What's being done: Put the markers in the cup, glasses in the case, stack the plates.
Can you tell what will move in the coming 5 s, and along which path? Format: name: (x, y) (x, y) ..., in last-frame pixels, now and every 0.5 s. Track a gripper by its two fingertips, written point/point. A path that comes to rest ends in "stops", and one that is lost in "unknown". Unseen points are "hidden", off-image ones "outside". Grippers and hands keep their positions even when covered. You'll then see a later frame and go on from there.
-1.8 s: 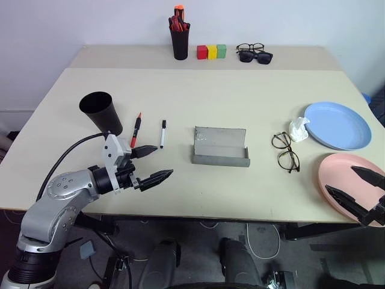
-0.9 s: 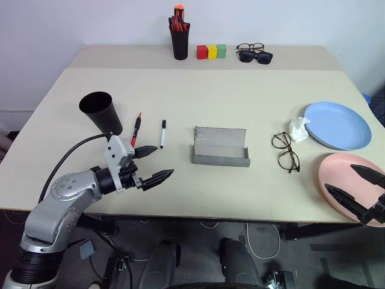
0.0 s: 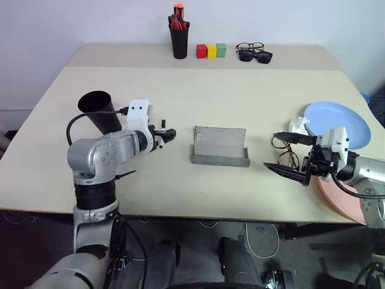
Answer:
white marker with black cap: (163, 134) (163, 134) (167, 134) (171, 134) (174, 134) (67, 27) (76, 55) (85, 77) hidden hidden hidden
left gripper: (146, 128)/(175, 132) (140, 128)/(167, 128) (151, 128)/(170, 128) (162, 128)/(173, 128) (164, 101)/(169, 101) (100, 38)/(105, 38) (74, 58)/(80, 58) (83, 77)/(88, 77) (81, 82)/(101, 82) (88, 83)/(119, 82) (102, 108)/(132, 107)
right gripper: (273, 134)/(263, 163) (271, 129)/(261, 158) (272, 128)/(262, 156) (272, 126)/(262, 154) (271, 122)/(260, 151) (261, 116)/(250, 143) (254, 112)/(244, 139) (249, 107)/(239, 135) (246, 103)/(237, 131) (248, 103)/(238, 131) (254, 106)/(242, 132)

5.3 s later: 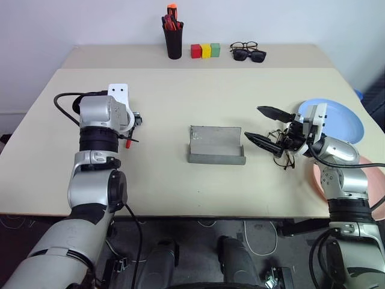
red and black marker: (132, 130) (136, 130) (143, 97) (128, 53) (84, 65) (83, 76) (98, 103) (103, 117) (101, 118) stops
gray glasses case: (217, 146) (217, 146) (217, 146) (217, 146) (217, 146) (217, 146) (218, 147) (220, 148) (221, 150) (221, 152) (232, 157)
left gripper: (110, 123)/(140, 122) (125, 127)/(144, 126) (140, 92)/(145, 92) (125, 46)/(130, 46) (79, 65)/(86, 64) (77, 75)/(86, 74) (97, 81)/(121, 80) (131, 101)/(157, 102) (169, 132)/(182, 134) (206, 163)/(207, 167) (222, 170)/(223, 175)
right gripper: (257, 108)/(244, 132) (261, 110)/(247, 135) (264, 108)/(252, 132) (261, 106)/(253, 129) (252, 105)/(246, 130) (251, 105)/(244, 130) (262, 110)/(253, 135) (279, 126)/(265, 148) (294, 145)/(276, 166) (309, 165)/(286, 184) (312, 158)/(290, 176)

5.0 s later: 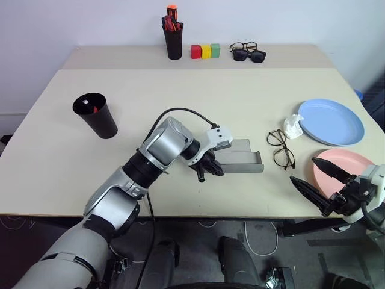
gray glasses case: (232, 157) (235, 164) (236, 166) stops
tortoiseshell glasses: (282, 149) (282, 149) (282, 149) (281, 149) (280, 149) (279, 149) (277, 149) (269, 144) (239, 146) (235, 172) (237, 174)
left gripper: (222, 170)/(223, 175) (225, 181)/(226, 185) (227, 175)/(234, 196) (219, 171)/(225, 190) (208, 167)/(214, 186) (196, 164)/(203, 182) (197, 164)/(203, 183) (197, 163)/(203, 182) (195, 160)/(201, 179) (194, 160)/(200, 179) (207, 139)/(210, 148)
right gripper: (312, 158)/(290, 176) (310, 157)/(289, 175) (312, 152)/(291, 170) (300, 151)/(284, 164) (289, 148)/(278, 157) (279, 144)/(273, 150) (275, 145)/(274, 148) (267, 142)/(266, 144) (237, 142)/(237, 148) (229, 158)/(235, 174) (264, 154)/(256, 177)

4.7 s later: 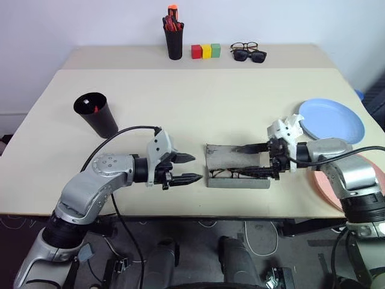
gray glasses case: (236, 167) (239, 168) (239, 168) (241, 174) (242, 181) (242, 183) (240, 182) (239, 182) (239, 182) (237, 181) (235, 181)
pink plate: (353, 185) (358, 188) (358, 188) (358, 188) (358, 188) (357, 186) (356, 178) (359, 156) (357, 104) (334, 107) (324, 113)
left gripper: (196, 158)/(203, 176) (214, 126)/(215, 129) (221, 133)/(223, 136) (230, 139)/(231, 142) (238, 145)/(240, 149) (253, 143)/(251, 159) (252, 143)/(251, 167) (252, 143)/(251, 171) (245, 139)/(248, 166) (234, 136)/(241, 161) (232, 134)/(240, 159)
right gripper: (233, 149)/(232, 171) (284, 158)/(272, 181) (324, 195)/(304, 216) (329, 189)/(308, 207) (334, 183)/(311, 198) (335, 182)/(315, 192) (334, 178)/(322, 184) (336, 161)/(330, 164) (335, 114)/(329, 118) (317, 108)/(304, 115) (303, 110)/(282, 124)

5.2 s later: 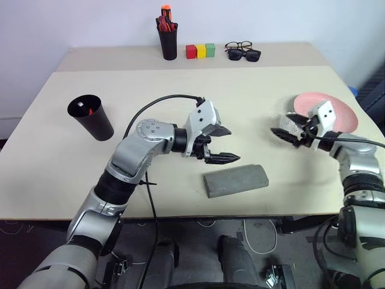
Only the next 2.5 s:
crumpled white tissue: (288, 124) (288, 124) (288, 125) (290, 121) (334, 98) (318, 119)
left gripper: (232, 133)/(240, 158) (217, 125)/(229, 147) (212, 123)/(226, 144) (214, 122)/(227, 143) (215, 120)/(229, 141) (215, 116)/(230, 138)
right gripper: (286, 115)/(271, 129) (285, 118)/(268, 129) (289, 122)/(273, 131) (291, 122)/(283, 123) (334, 100)/(329, 101) (346, 104)/(327, 106)

